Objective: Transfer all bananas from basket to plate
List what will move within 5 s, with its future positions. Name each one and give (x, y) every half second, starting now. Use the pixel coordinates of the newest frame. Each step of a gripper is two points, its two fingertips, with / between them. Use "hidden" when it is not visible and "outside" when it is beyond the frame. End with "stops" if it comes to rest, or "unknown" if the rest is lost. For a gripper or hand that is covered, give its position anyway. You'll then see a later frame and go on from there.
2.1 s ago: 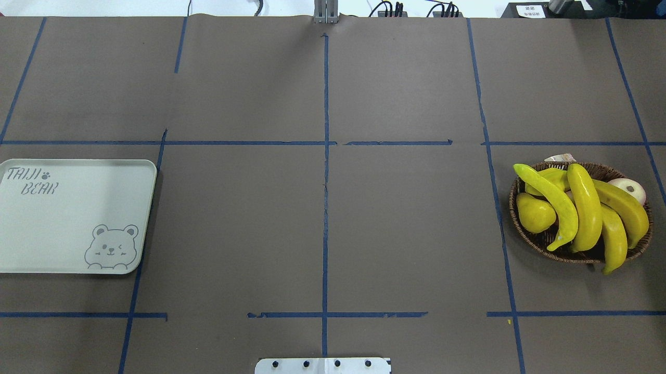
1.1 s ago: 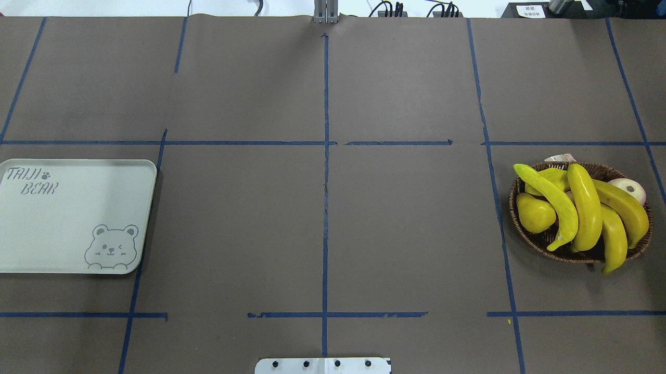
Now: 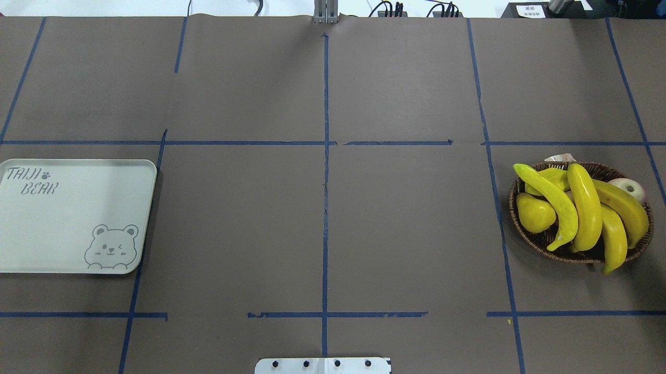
ripe yellow banana: (626, 209) (626, 209) (626, 209) (626, 209) (626, 209) (627, 208) (636, 182) (651, 141) (589, 119) (486, 108) (391, 100)
robot's right gripper: outside outside (638, 215)/outside (630, 219)/(658, 210) (628, 221)/(651, 214) (624, 224)/(644, 217) (628, 218)/(639, 214) outside (642, 129)/(654, 128) (514, 86)/(528, 90) (386, 119)/(402, 123)

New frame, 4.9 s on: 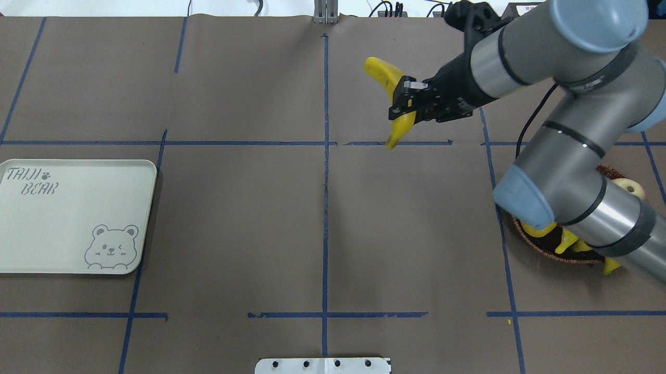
ripe yellow banana: (395, 98) (355, 115) (315, 131) (282, 146) (280, 147) (279, 149) (277, 150) (257, 155) (170, 171) (83, 187) (32, 200)
robot's left gripper: outside (42, 96)/(74, 75) (170, 110)/(203, 78) (231, 134)/(265, 100) (255, 141)/(289, 105) (264, 141)/(295, 108) (277, 134)/(290, 121) (275, 135)/(287, 124) (209, 146)/(221, 137) (87, 170)/(100, 166) (35, 187)/(49, 182)
robot's right gripper: (396, 113)/(412, 118) (323, 154)/(341, 159) (287, 173)/(306, 177) (274, 170)/(293, 174) (268, 171)/(288, 175) (268, 174)/(288, 178) (267, 176)/(288, 180) (252, 174)/(304, 183) (282, 179)/(332, 187) (295, 177)/(343, 186) (297, 177)/(345, 186)

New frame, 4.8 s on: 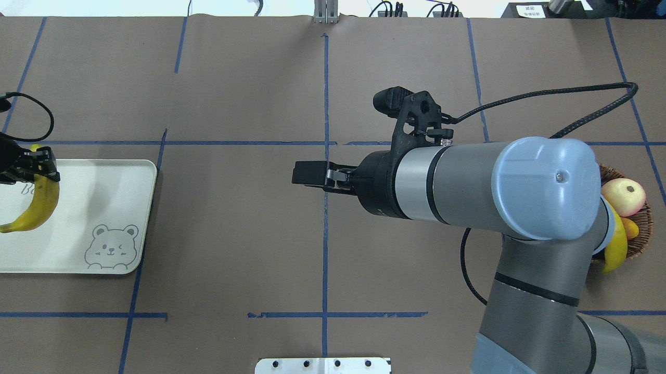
ripe yellow banana: (37, 197) (25, 205) (16, 210) (19, 210) stops
robot's left gripper: (45, 181)/(59, 177) (25, 194)/(39, 190) (13, 198)/(32, 192) outside/(40, 177) (2, 165)/(45, 157) (13, 159)/(55, 150) (21, 162)/(63, 149) stops
robot's right gripper: (296, 176)/(344, 186) (297, 177)/(345, 186) (297, 176)/(345, 186) (314, 168)/(361, 178) (412, 153)/(457, 163) (528, 163)/(573, 162) (591, 200)/(633, 190) (602, 212)/(638, 204) (600, 218)/(636, 212) (586, 220)/(618, 213) (585, 219)/(611, 214)

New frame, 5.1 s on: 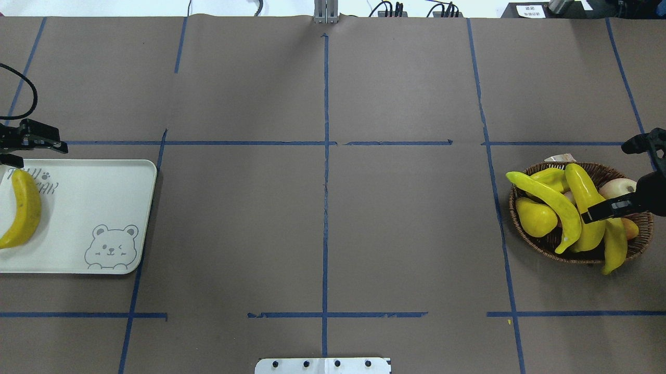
thick yellow banana: (588, 208) (588, 208) (588, 208) (589, 205) (608, 199) (627, 188) (642, 177) (570, 158) (499, 138) (423, 128) (339, 149)
robot's left gripper: (23, 162)/(65, 149) (23, 162)/(65, 149) (23, 163)/(64, 150) (23, 163)/(65, 150) (26, 161)/(67, 148) (26, 161)/(67, 148) (27, 161)/(68, 148) (28, 161)/(69, 148) (52, 153)/(92, 140) (102, 140)/(139, 126) (174, 132)/(203, 109)
robot's right gripper: (584, 219)/(609, 214) (583, 218)/(608, 213) (584, 218)/(605, 214) (585, 216)/(600, 213) (604, 209)/(618, 207) (624, 198)/(638, 197) (646, 187)/(662, 186) (627, 142)/(646, 142) (533, 125)/(553, 122) (416, 136)/(435, 135) (329, 163)/(348, 164)

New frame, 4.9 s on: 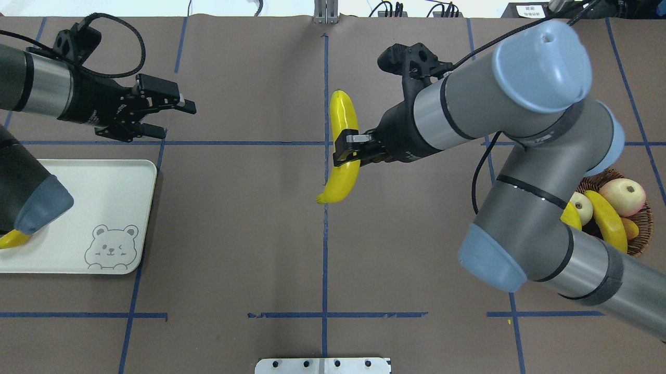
thick yellow banana: (342, 148) (313, 164) (291, 177) (284, 182) (280, 186) (278, 185) (246, 180) (167, 182) (91, 209) (51, 221) (48, 220)
robot's left gripper: (165, 133)/(194, 111) (230, 135)/(259, 108) (260, 155)/(292, 130) (275, 168)/(305, 146) (289, 168)/(304, 157) (289, 167)/(302, 158) (265, 158)/(278, 149) (159, 160)/(172, 153) (70, 198)/(85, 192) (54, 207)/(70, 201) (45, 205)/(65, 199)
robot's right gripper: (338, 160)/(356, 161) (294, 179)/(314, 179) (282, 193)/(303, 193) (274, 198)/(295, 198) (272, 199)/(294, 198) (258, 204)/(304, 203) (263, 195)/(314, 195) (297, 176)/(346, 178) (325, 167)/(372, 170) (330, 166)/(376, 170) (332, 165)/(378, 169)

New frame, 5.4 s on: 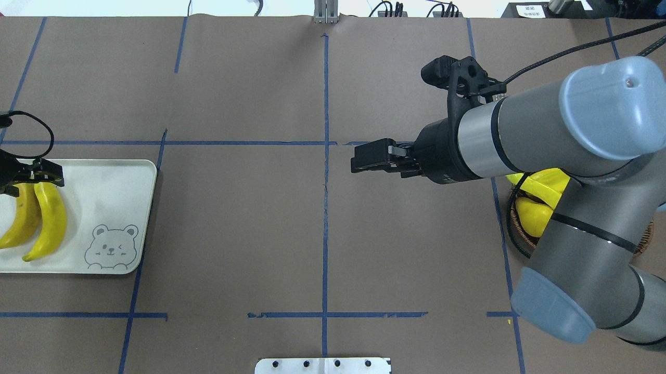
slender yellow banana: (554, 206) (554, 206) (554, 206) (554, 206) (554, 206) (554, 206) (554, 206) (553, 205) (555, 202) (561, 196) (564, 192)
robot's left gripper: (20, 193)/(61, 184) (17, 166)/(59, 154) (30, 149)/(74, 135) (37, 146)/(80, 132) (42, 144)/(85, 129) stops
robot's right gripper: (355, 166)/(400, 171) (448, 194)/(492, 197) (513, 219)/(551, 212) (553, 215)/(584, 212) (565, 209)/(597, 209) (556, 213)/(588, 213) (555, 219)/(584, 218) (554, 221)/(583, 221) (557, 223)/(572, 223) (557, 222)/(571, 222) (579, 204)/(592, 206)

